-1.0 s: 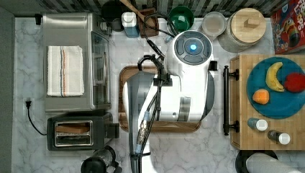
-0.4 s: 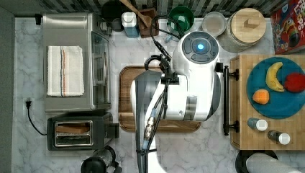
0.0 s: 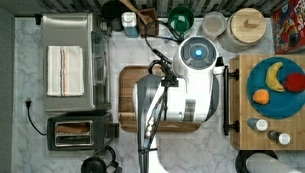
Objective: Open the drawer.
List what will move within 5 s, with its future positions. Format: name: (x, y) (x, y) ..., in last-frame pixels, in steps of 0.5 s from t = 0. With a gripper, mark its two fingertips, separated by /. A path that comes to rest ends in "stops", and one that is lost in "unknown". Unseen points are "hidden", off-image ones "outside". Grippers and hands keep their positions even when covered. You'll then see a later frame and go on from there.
wooden drawer with black handle: (263, 101) (263, 101) (263, 101) (263, 101) (263, 101) (263, 101) (263, 101) (263, 101) (263, 101) (262, 101) (254, 101)
gripper: (194, 84)/(174, 71) (200, 89)/(178, 85) (209, 94)/(186, 94) (228, 94)/(205, 93) (238, 97)/(215, 96) (237, 94)/(215, 93) (236, 95)/(216, 96) (238, 96)/(218, 96) (234, 101)/(214, 101) (233, 103)/(213, 100) (228, 102)/(209, 97)

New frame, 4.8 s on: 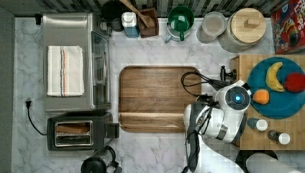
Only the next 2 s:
wooden drawer with black handle: (260, 101) (246, 101) (229, 101) (213, 101) (213, 101)
gripper: (231, 102)/(211, 99) (220, 101)/(201, 96) (194, 97)/(176, 94) (182, 96)/(163, 95) (182, 96)/(163, 94)

